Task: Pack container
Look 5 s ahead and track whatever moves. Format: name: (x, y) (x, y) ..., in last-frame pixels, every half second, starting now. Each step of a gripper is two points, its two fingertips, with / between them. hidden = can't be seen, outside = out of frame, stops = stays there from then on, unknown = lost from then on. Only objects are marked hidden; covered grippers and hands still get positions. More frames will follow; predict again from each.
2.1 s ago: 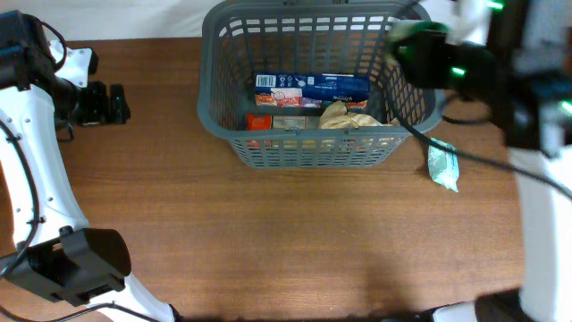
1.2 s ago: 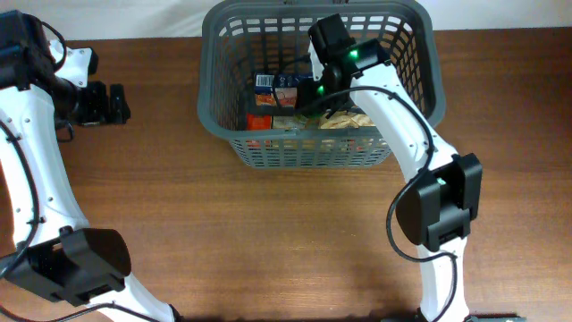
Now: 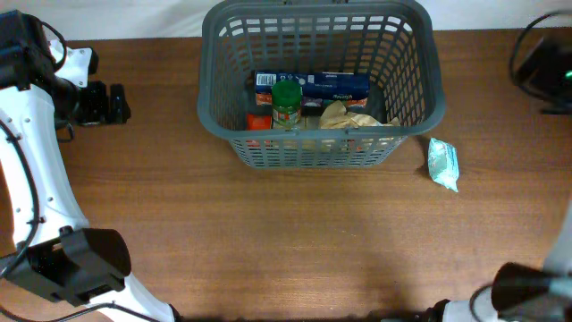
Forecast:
mint green packet: (443, 164) (443, 164) (443, 164) (448, 160) (456, 153) (425, 132) (367, 101) (320, 79) (318, 91) (317, 80) (299, 112)
robot's right gripper: (524, 66)/outside (447, 137)/(483, 159) (433, 167)/(459, 181) (439, 168)/(458, 177) (448, 177)/(450, 178) (502, 79)/(502, 79) (392, 58)/(393, 58) (331, 100)/(331, 100) (314, 116)/(347, 110) (315, 82)/(356, 74) (318, 72)/(361, 62)

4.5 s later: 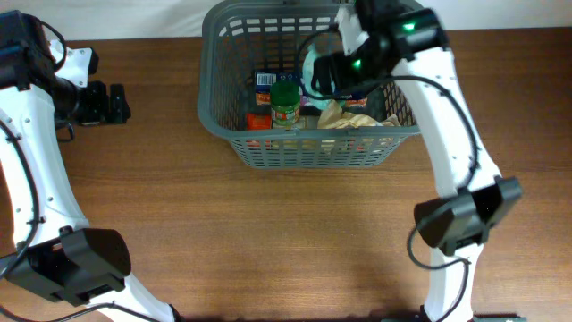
mint green packet: (317, 80) (299, 112) (282, 143) (278, 149) stops
robot's left gripper: (80, 121)/(130, 114) (80, 121)/(130, 114) (80, 121)/(130, 114) (80, 121)/(130, 114) (80, 121)/(130, 114) (80, 121)/(130, 114) (80, 121)/(130, 114) (80, 121)/(130, 114) (80, 121)/(130, 114) (80, 121)/(130, 114) (95, 114)/(145, 111)
robot's right gripper: (315, 82)/(356, 74) (318, 72)/(361, 62) (380, 49)/(437, 39) (489, 70)/(570, 70) (483, 67)/(564, 67) outside (500, 150)/(569, 167) (447, 197)/(500, 208) (435, 210)/(484, 220) stops

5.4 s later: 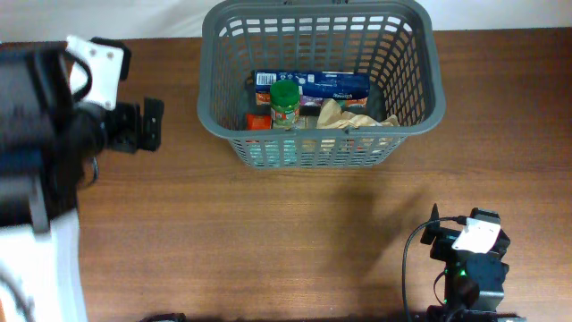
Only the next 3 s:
robot's left gripper: (99, 97)/(162, 107) (110, 133)/(177, 142) (145, 184)/(199, 191) (156, 195)/(205, 202) stops

